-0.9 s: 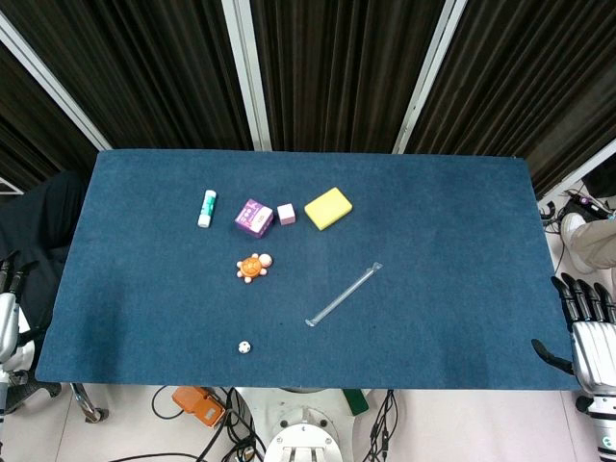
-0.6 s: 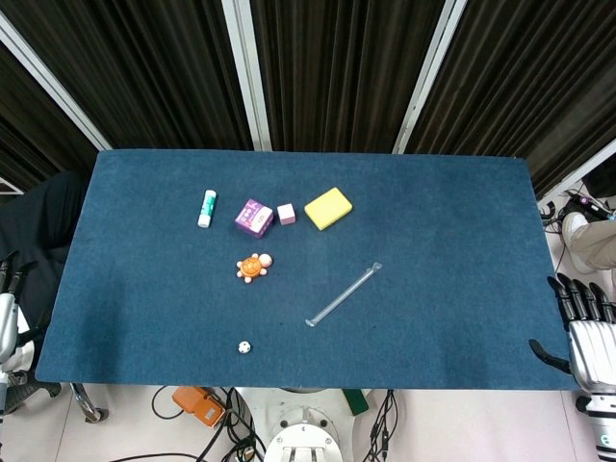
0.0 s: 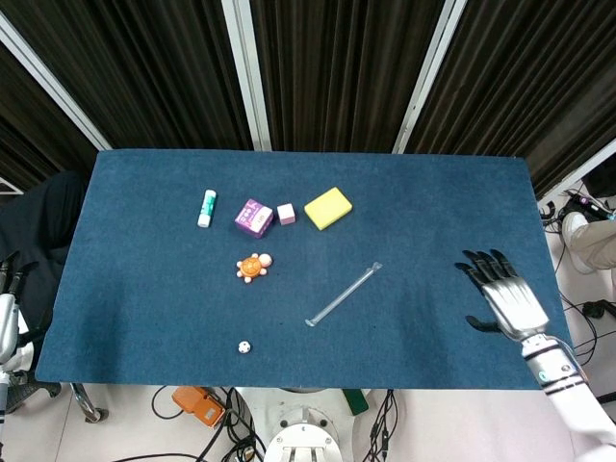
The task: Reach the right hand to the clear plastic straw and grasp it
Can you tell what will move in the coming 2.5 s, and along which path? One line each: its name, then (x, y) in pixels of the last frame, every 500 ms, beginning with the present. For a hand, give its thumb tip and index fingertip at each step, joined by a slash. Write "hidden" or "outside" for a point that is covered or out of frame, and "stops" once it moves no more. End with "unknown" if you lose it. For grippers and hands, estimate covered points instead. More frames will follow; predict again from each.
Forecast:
clear plastic straw: (344, 295) (344, 295) (344, 295) (344, 295) (342, 291) (334, 269)
right hand: (467, 318)/(455, 265) (387, 299)/(366, 266) (365, 304)/(349, 282) (358, 302)/(348, 284) (352, 293)/(347, 283) (344, 270)/(343, 262)

